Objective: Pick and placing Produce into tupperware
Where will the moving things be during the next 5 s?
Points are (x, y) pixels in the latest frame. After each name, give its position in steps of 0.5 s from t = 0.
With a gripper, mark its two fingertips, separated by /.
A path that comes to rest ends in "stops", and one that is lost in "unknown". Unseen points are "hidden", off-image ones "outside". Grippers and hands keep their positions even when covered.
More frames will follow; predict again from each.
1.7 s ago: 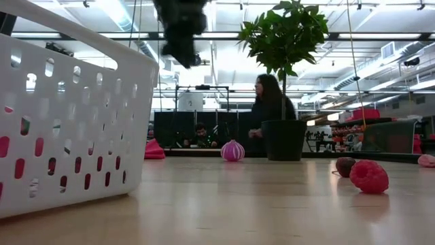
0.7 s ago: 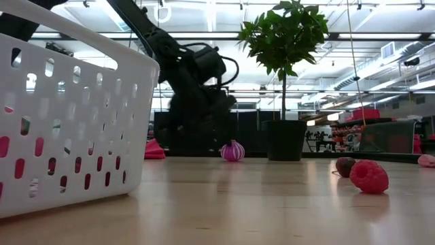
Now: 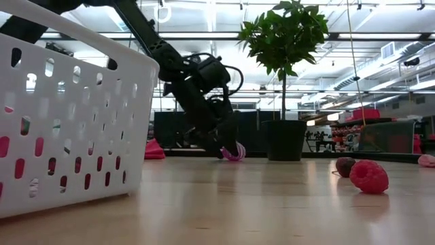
purple striped onion: (234, 151) (237, 151) (241, 151) (242, 151) (243, 151) (246, 151) (247, 152) (246, 151) (246, 151) (246, 151) (253, 150)
robot's left gripper: (222, 156)/(237, 153) (232, 149)/(248, 144) (232, 157)/(249, 153) (234, 158)/(248, 154) (233, 158)/(249, 154) (243, 148)/(259, 142) (241, 151)/(258, 146) (240, 153)/(257, 149) (239, 154)/(256, 150) (240, 154)/(255, 150) (245, 155)/(261, 149)

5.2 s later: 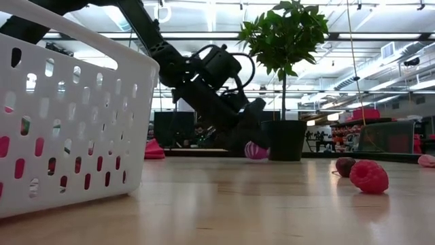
purple striped onion: (257, 149) (261, 88) (164, 33) (46, 23) (20, 75) (24, 92) (46, 87) (69, 82) (83, 99) (89, 130) (88, 142)
white perforated basket: (71, 112) (71, 112) (71, 112) (71, 112) (71, 112) (73, 112) (77, 113) (80, 113) (87, 115) (94, 117) (94, 117)
robot's left gripper: (251, 154)/(267, 147) (261, 100)/(269, 77) (171, 53)/(173, 14) (50, 41)/outside outside/(10, 79) outside/(21, 101) (3, 125)/(34, 98) (45, 102)/(97, 59) (80, 104)/(125, 59) (67, 109)/(119, 47) (141, 25)/outside

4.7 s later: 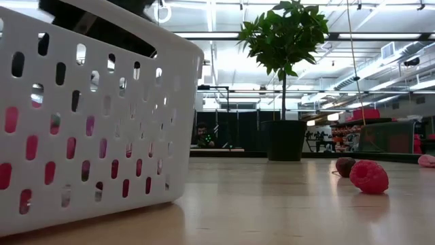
pale pink produce piece: (428, 161) (428, 161) (428, 161) (428, 161) (428, 161) (428, 161) (428, 161) (416, 160) (390, 140) (315, 45) (255, 20)
robot's left gripper: (71, 106)/(135, 34) (184, 14)/outside (232, 18)/outside (225, 40)/outside (228, 50)/(246, 1) (232, 52)/(252, 6) (232, 54)/(253, 10) (231, 55)/(252, 11) (230, 55)/(253, 11) (191, 79)/(218, 44) (129, 88)/(156, 78)
robot's right gripper: outside outside (345, 40)/(346, 46) (420, 127)/(418, 127) (424, 147)/(420, 143) (433, 147)/(425, 144) outside/(434, 162) outside (403, 158)/(402, 157) (304, 51)/(304, 57) outside

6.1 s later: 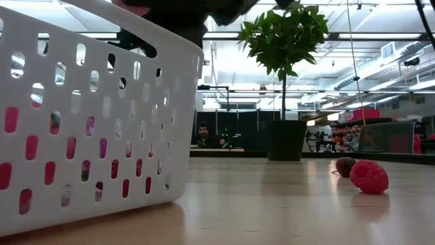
robot's left gripper: (128, 86)/(157, 82) (126, 88)/(150, 85) (123, 87)/(154, 83) (221, 65)/(250, 32) (247, 100)/(282, 65) (247, 111)/(282, 81) (288, 123)/(322, 79) (295, 103)/(342, 62) (343, 137)/(419, 100) (298, 164)/(368, 149) (299, 171)/(362, 161)
robot's right gripper: outside/(116, 10) (106, 37)/(101, 64) outside/(227, 2) outside/(288, 4) outside/(309, 1) outside/(309, 5) outside/(310, 6) outside/(309, 5) (349, 11)/(341, 19) (337, 6)/(329, 14) (329, 3)/(322, 11)

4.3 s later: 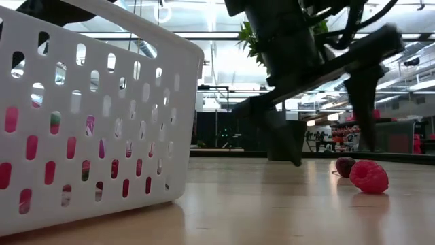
purple striped onion: (87, 142) (87, 142) (87, 142) (87, 142) (87, 142) (87, 142) (87, 142) (87, 142) (87, 142) (87, 142) (100, 140)
dark red cherry: (346, 167) (346, 167) (345, 167) (343, 167) (338, 166) (326, 166) (304, 128) (279, 71) hidden hidden hidden
robot's left gripper: (300, 160)/(372, 141) (298, 170)/(366, 158) (301, 173)/(354, 164) (312, 173)/(364, 162) (311, 174)/(352, 164) (313, 174)/(335, 170) (316, 152)/(326, 150) (235, 28)/(244, 24) outside outside/(23, 37) (53, 143)/(117, 147)
robot's right gripper: (340, 7)/(332, 15) (334, 5)/(326, 13) (324, 0)/(318, 8) (324, 0)/(318, 8) (325, 0)/(318, 8) (325, 0)/(318, 8) (325, 0)/(318, 8) (325, 0)/(318, 9) outside/(315, 7) stops

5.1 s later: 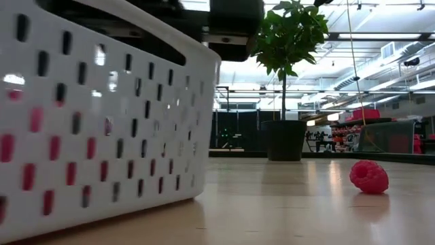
white perforated basket: (103, 118) (122, 120) stops
robot's left gripper: (69, 142)/(135, 145) (200, 68)/(255, 56) (237, 71)/(282, 55) (335, 93)/(368, 69) (355, 77)/(383, 52) (312, 106)/(338, 88) (233, 57)/(246, 42) (195, 0)/outside (180, 1)/outside (175, 6)/outside (175, 5)/outside
robot's right gripper: outside/(314, 6) outside/(314, 6) outside/(314, 6) outside/(314, 6) outside/(311, 4) outside (366, 13)/(345, 38) (380, 2)/(338, 43) (354, 148)/(317, 157) (366, 178)/(331, 182) (382, 189)/(347, 187)

